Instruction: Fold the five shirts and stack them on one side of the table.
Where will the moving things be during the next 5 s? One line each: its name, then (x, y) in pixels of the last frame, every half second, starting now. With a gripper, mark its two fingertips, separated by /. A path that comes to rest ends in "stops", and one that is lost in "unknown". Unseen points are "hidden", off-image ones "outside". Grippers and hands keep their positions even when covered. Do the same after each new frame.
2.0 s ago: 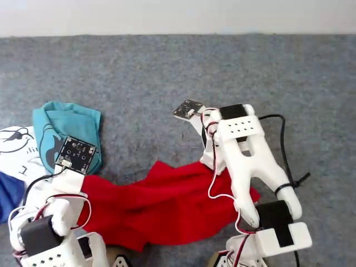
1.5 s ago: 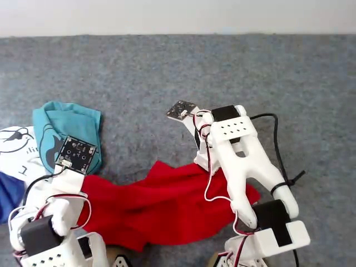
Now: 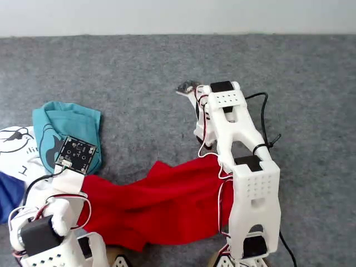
red shirt: (164, 203) (164, 203) (164, 202) (164, 200) (164, 198) (164, 198) (164, 198) (161, 186) (148, 160) (140, 139) (148, 146)
left gripper: (76, 186)/(80, 188) (76, 186)/(80, 188) (76, 186)/(80, 188) (76, 186)/(80, 188) (76, 186)/(80, 188) (76, 186)/(80, 188) (76, 186)/(80, 188) (65, 170)/(70, 172) (20, 129)/(27, 128) outside outside
right gripper: (209, 150)/(218, 142) (209, 151)/(217, 144) (204, 160)/(209, 156) (192, 146)/(199, 142) (187, 138)/(197, 130) (187, 151)/(197, 144) (190, 153)/(195, 150) (203, 121)/(207, 118) (228, 84)/(235, 80) (256, 84)/(264, 80) (293, 99)/(304, 96)

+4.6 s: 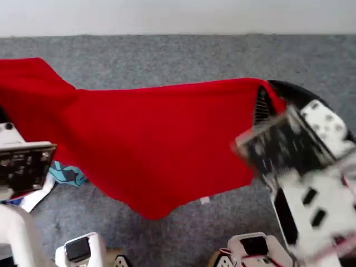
red shirt: (139, 135) (150, 149) (157, 157) (153, 147) (154, 162) (170, 154) (181, 144) (174, 105) (174, 127) (175, 147) (175, 156)
left gripper: outside outside outside outside outside (46, 56)/(53, 60) (98, 48)/(103, 51) (91, 2)/(94, 6) (98, 56)/(102, 59) (103, 111)/(107, 114) (105, 167)/(108, 171)
right gripper: (262, 86)/(269, 81) (301, 102)/(312, 99) (332, 112)/(347, 111) (334, 106)/(349, 104) (327, 120)/(341, 118) (273, 97)/(280, 93) (261, 69)/(266, 66) (253, 40)/(258, 37) (253, 71)/(258, 68) (256, 112)/(261, 110) (261, 144)/(265, 141)

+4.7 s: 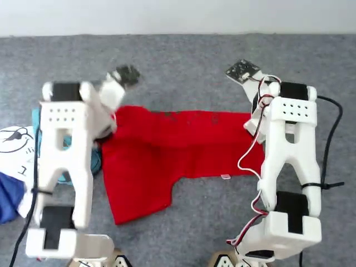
left gripper: (104, 134)/(108, 137) (106, 190)/(108, 193) (102, 190)/(108, 199) (100, 186)/(111, 204) (105, 177)/(117, 194) (104, 168)/(116, 182) (100, 160)/(110, 171) (102, 155)/(113, 165) (101, 148)/(111, 156) (102, 131)/(114, 139) (109, 136)/(120, 142)
right gripper: (259, 132)/(263, 129) (263, 152)/(266, 149) (267, 152)/(273, 146) (271, 154)/(280, 145) (276, 156)/(287, 145) (280, 163)/(294, 151) (276, 173)/(291, 162) (276, 175)/(291, 164) (275, 171)/(290, 162) (272, 165)/(288, 157) (246, 145)/(260, 139)

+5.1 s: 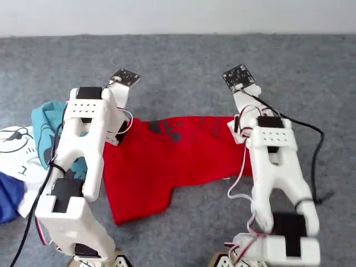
left gripper: (111, 138)/(121, 144) (105, 137)/(116, 144) (102, 138)/(113, 145) (96, 139)/(108, 145) (83, 139)/(96, 145) (79, 144)/(93, 149) (78, 151)/(92, 157) (78, 153)/(93, 159) (80, 158)/(94, 164) stops
right gripper: (240, 140)/(253, 135) (246, 130)/(255, 125) (241, 127)/(250, 122) (239, 124)/(248, 120) (241, 135)/(250, 130) (247, 133)/(256, 127) (253, 158)/(263, 150) (261, 176)/(270, 167) (260, 179)/(269, 170) (260, 180)/(269, 172) (261, 179)/(268, 173)

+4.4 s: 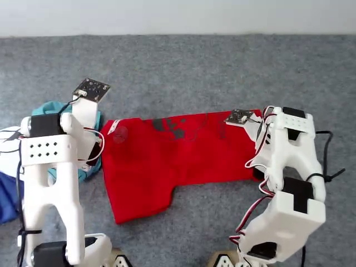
left gripper: (80, 159)/(94, 165) (80, 159)/(94, 165) (80, 159)/(94, 165) (84, 161)/(98, 167) (104, 173)/(116, 181) (121, 204)/(132, 217) (126, 208)/(138, 221) (130, 208)/(137, 217) (132, 199)/(137, 205) (130, 199)/(138, 209) (128, 207)/(137, 218)
right gripper: (259, 180)/(269, 171) (261, 179)/(268, 173) (262, 178)/(268, 174) (266, 175)/(270, 172) (276, 165)/(279, 162) stops

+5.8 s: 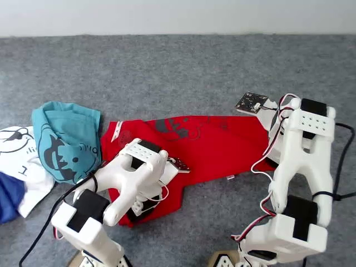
left gripper: (129, 216)/(133, 222) (129, 216)/(137, 227) (133, 210)/(137, 215) (136, 191)/(141, 196) (137, 195)/(141, 200) (137, 199)/(143, 206) (138, 197)/(147, 208) (139, 194)/(144, 198) (144, 183)/(148, 188) (137, 164)/(146, 175) (137, 165)/(147, 178)
right gripper: (276, 166)/(279, 162) (276, 166)/(279, 162) (276, 166)/(279, 162) (282, 154)/(286, 150) stops

